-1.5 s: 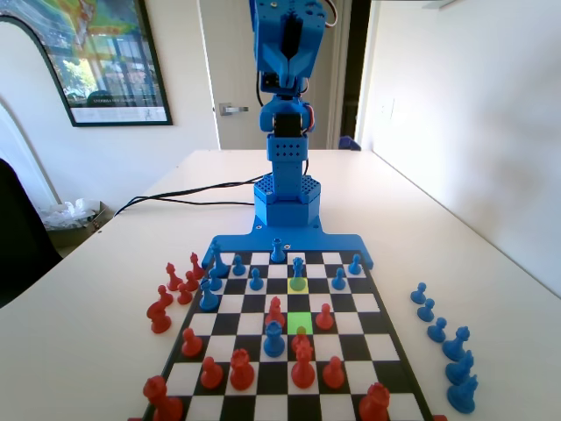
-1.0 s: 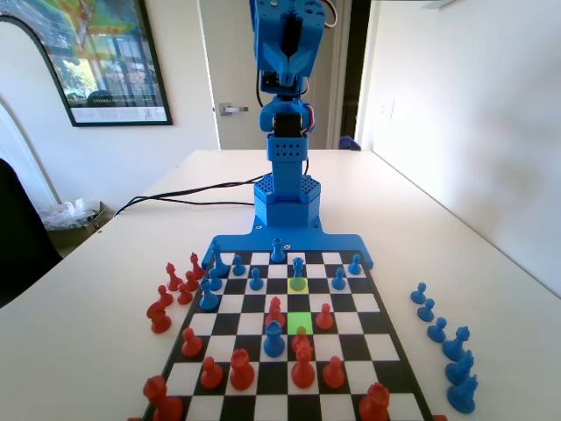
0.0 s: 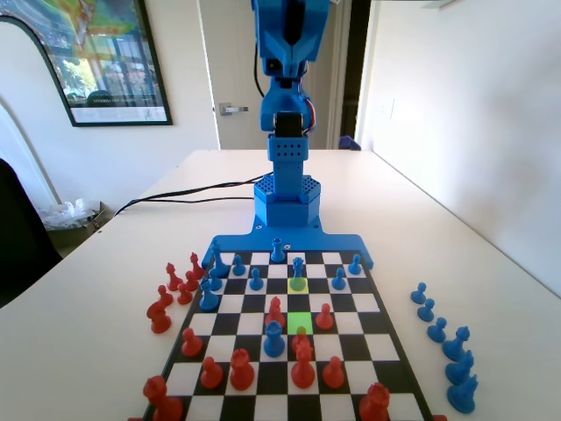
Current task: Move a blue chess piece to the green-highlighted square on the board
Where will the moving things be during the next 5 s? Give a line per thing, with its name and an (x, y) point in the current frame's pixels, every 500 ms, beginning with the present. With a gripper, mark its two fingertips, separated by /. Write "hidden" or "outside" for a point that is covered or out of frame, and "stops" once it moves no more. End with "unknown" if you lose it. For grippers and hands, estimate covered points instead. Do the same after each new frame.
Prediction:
gripper: (303, 104)/(303, 104) (304, 149)/(304, 149) (305, 206)/(299, 206) (304, 244)/(293, 245) (309, 263)/(297, 264) (305, 270)/(294, 270) (303, 273)/(293, 274) (304, 282)/(293, 282) (307, 286)/(296, 287) (304, 288)/(293, 289) (303, 292)/(299, 293)

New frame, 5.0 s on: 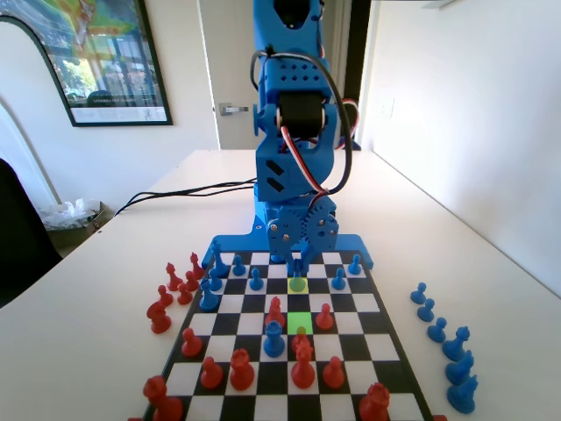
blue chess piece: (298, 275) (297, 282) (297, 289) (297, 296) (300, 307) (299, 312) stops
gripper: (303, 292)/(299, 293) (300, 277)/(296, 277) (302, 298)/(297, 298) (307, 315)/(302, 315) (310, 327)/(304, 327) (307, 332)/(302, 332) (304, 335)/(297, 335) (304, 336)/(290, 336) (305, 297)/(300, 297) (322, 196)/(322, 196) (316, 129)/(316, 129)

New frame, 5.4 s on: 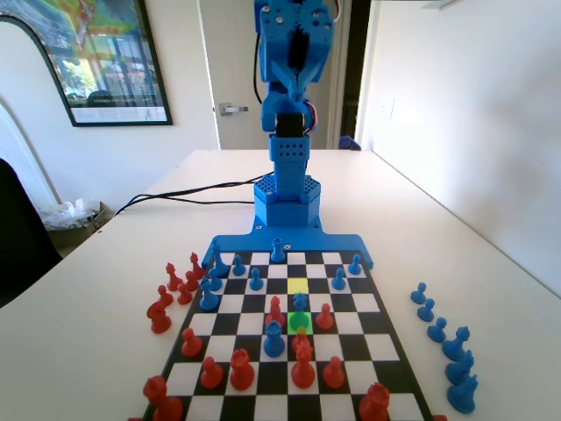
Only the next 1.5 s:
gripper: (309, 128)/(309, 128) (302, 112)/(294, 112) (302, 112)/(294, 112) unknown

